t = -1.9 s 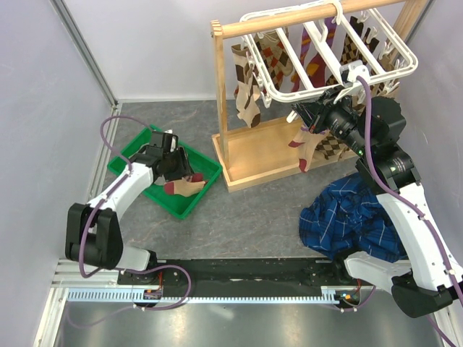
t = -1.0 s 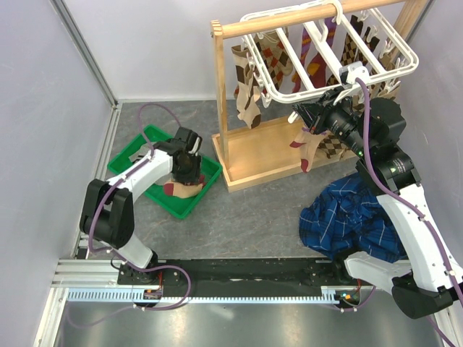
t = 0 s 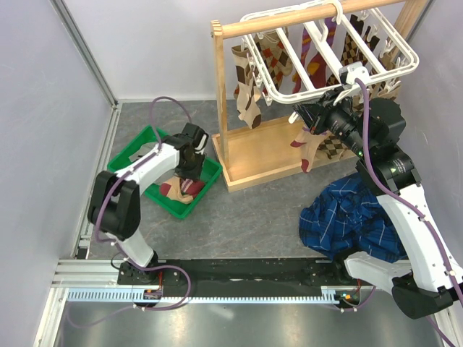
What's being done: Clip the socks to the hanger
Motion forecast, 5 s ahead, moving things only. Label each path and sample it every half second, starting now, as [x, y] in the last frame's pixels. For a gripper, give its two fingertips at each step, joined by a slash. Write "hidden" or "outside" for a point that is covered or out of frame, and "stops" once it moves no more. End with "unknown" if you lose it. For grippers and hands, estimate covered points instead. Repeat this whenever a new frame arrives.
beige sock with maroon trim: [182, 188] [182, 188] [182, 182] [190, 169] [215, 159] [243, 155] [261, 148] [264, 143] [270, 144] stops
white clip hanger: [328, 51] [328, 51] [328, 51] [328, 51] [328, 50] [327, 49] [326, 49] [326, 48] [324, 48] [321, 48] [318, 48]
robot's left gripper: [186, 179]/[195, 182] [193, 186]/[193, 186] [187, 170]/[187, 170] [191, 154]/[191, 154] [210, 141]/[210, 141] [245, 136]/[245, 136] [265, 124]/[265, 124] [270, 120]/[270, 120] [274, 119]/[274, 119] [273, 117]/[273, 117] [272, 116]/[276, 118]
robot's right gripper: [298, 104]/[298, 104] [298, 104]/[298, 104] [298, 104]/[298, 104] [297, 104]/[297, 104] [295, 103]/[296, 103] [295, 103]/[295, 103] [291, 102]/[291, 102] [289, 102]/[289, 102] [286, 101]/[286, 101] [282, 104]/[285, 103] [273, 112]/[289, 107]

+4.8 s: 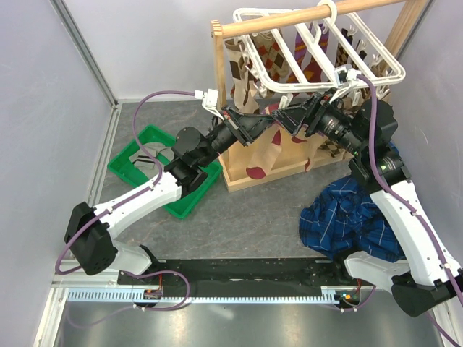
beige sock with maroon trim: [266, 144] [277, 135] [268, 132] [266, 128] [263, 126] [262, 129] [265, 127] [269, 131] [275, 135] [288, 144] [306, 153]
robot's left gripper: [274, 116]/[274, 116] [256, 111]/[270, 120] [244, 94]/[262, 108] [239, 88]/[256, 103] [236, 78]/[252, 93] [237, 77]/[253, 91] [234, 73]/[251, 86] [244, 72]/[255, 81] [260, 85]/[263, 88] [274, 100]/[277, 103] [292, 118]/[295, 121]
robot's right gripper: [274, 111]/[288, 107] [278, 113]/[297, 107] [286, 112]/[309, 105] [293, 109]/[319, 103] [299, 108]/[327, 103] [306, 107]/[335, 104] [315, 105]/[346, 103] [318, 106]/[349, 104] [317, 108]/[348, 105] [307, 120]/[335, 107] [283, 129]/[303, 118]

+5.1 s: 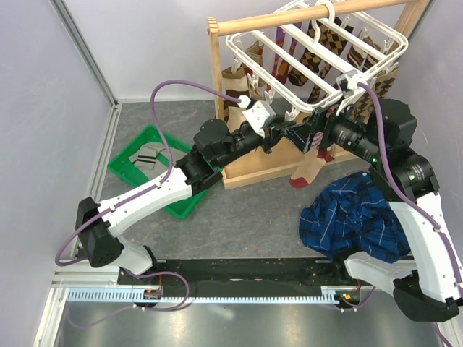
beige sock with maroon trim: [310, 155] [308, 155] [311, 156] [315, 156] [318, 154] [320, 155] [316, 155] [318, 157] [318, 156] [320, 156] [317, 154]
white clip hanger: [318, 53] [319, 54] [322, 54] [324, 54] [328, 54] stops
robot's left gripper: [293, 118]/[295, 122] [301, 121]/[303, 124] [308, 120]/[311, 123] [312, 123]/[314, 127] [313, 126]/[316, 130] [314, 126]/[318, 132] [305, 147]/[317, 162] [296, 125]/[310, 142] [305, 118]/[313, 130] [309, 120]/[309, 120] [304, 123]/[304, 123]
robot's right gripper: [285, 129]/[305, 119] [297, 117]/[316, 114] [298, 115]/[314, 113] [305, 116]/[318, 114] [304, 115]/[315, 114] [307, 114]/[314, 114] [305, 112]/[310, 111] [305, 114]/[310, 113] [306, 114]/[310, 113] [303, 109]/[318, 108] [302, 105]/[322, 104]

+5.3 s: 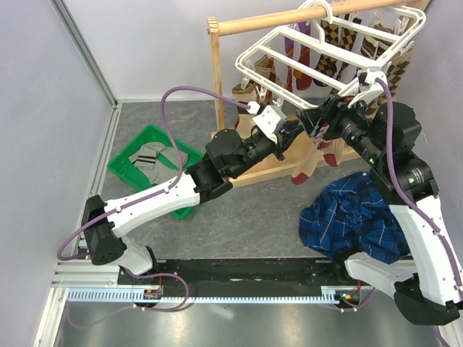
grey sock with black stripes: [165, 173] [165, 173] [165, 173] [165, 173] [165, 173] [165, 173] [165, 173] [168, 175] [170, 177] [179, 183] [183, 193]
robot's left gripper: [305, 125]/[305, 125] [305, 127]/[305, 127] [307, 126]/[307, 126] [303, 132]/[315, 145] [259, 142]/[281, 155] [185, 168]/[204, 165] [150, 174]/[163, 166] [156, 175]/[164, 171] [163, 174]/[163, 174] [160, 148]/[160, 148] [183, 195]/[185, 195]
robot's right gripper: [298, 111]/[317, 109] [298, 117]/[312, 115] [302, 115]/[308, 114] [305, 109]/[309, 108] [305, 108]/[309, 107] [307, 110]/[311, 109] stops

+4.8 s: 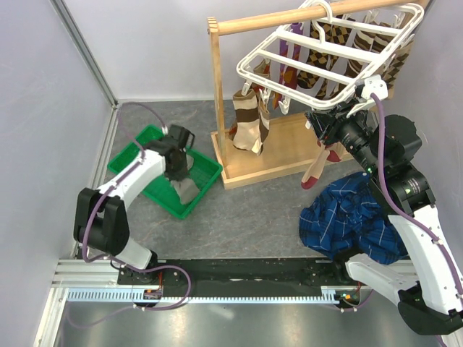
grey sock with black stripes: [184, 187] [181, 192] [179, 188] [179, 188] [178, 184] [190, 172] [216, 161] [258, 164] [276, 156] [284, 151] [283, 149]
robot's left gripper: [179, 179]/[179, 179] [173, 185]/[183, 182] [169, 177]/[175, 175] [171, 178]/[174, 177] [172, 170]/[172, 170] [182, 147]/[182, 147] [221, 141]/[221, 141] [266, 146]/[266, 146] [287, 132]/[287, 132] [292, 130]/[292, 130] [293, 125]/[293, 125]
robot's right gripper: [309, 111]/[314, 110] [309, 111]/[314, 110] [309, 111]/[314, 110] [309, 111]/[313, 110] [308, 111]/[313, 110] [308, 110]/[313, 109] [307, 111]/[312, 109] [302, 113]/[307, 110] stops

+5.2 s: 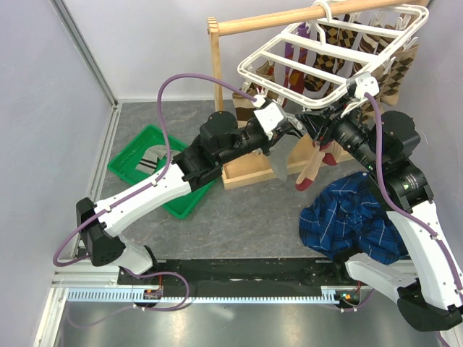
beige sock with maroon trim: [314, 156] [314, 156] [315, 156] [314, 156] [315, 156] [315, 156] [316, 155] [316, 155] [325, 155] [324, 152] [321, 151]
grey sock with black stripes: [284, 147] [284, 148] [282, 151] [285, 145] [286, 148] [287, 146] [288, 143] [289, 140] [303, 147] [293, 141] [295, 143]
white clip hanger: [332, 52] [331, 52] [331, 52] [330, 53] [331, 53] [324, 53] [318, 52] [311, 52] stops
robot's left gripper: [293, 125]/[293, 125] [291, 126]/[291, 126] [290, 126]/[290, 126] [292, 123]/[292, 123] [294, 125]/[294, 125] [294, 120]/[294, 120] [294, 120]/[296, 123] [271, 112]/[290, 135] [262, 107]/[282, 128] [266, 96]/[285, 110] [268, 94]/[286, 107]
robot's right gripper: [299, 113]/[303, 111] [301, 112]/[305, 110] [302, 112]/[306, 110] [301, 112]/[305, 110] [301, 113]/[305, 111] [300, 112]/[305, 111] [293, 118]/[312, 110] [293, 118]/[317, 110] [299, 116]/[325, 109] [304, 117]/[331, 110] [305, 117]/[333, 110]

